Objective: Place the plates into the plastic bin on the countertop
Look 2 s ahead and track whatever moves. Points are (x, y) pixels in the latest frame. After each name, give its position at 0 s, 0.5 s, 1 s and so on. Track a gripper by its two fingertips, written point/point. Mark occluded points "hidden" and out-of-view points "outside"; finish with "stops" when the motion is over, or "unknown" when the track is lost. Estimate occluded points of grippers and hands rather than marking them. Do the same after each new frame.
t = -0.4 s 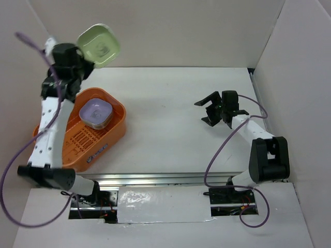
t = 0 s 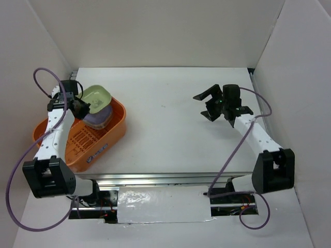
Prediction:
green square plate: (96, 100) (96, 105) (96, 109) stops
robot's left gripper: (87, 112)/(87, 112) (87, 123)/(94, 109) (90, 102)/(106, 89) (58, 142)/(78, 131) (55, 153)/(75, 142)
robot's right gripper: (194, 97)/(201, 112) (200, 95)/(207, 109) (204, 88)/(219, 98) (244, 125)/(264, 131) (252, 144)/(270, 149)

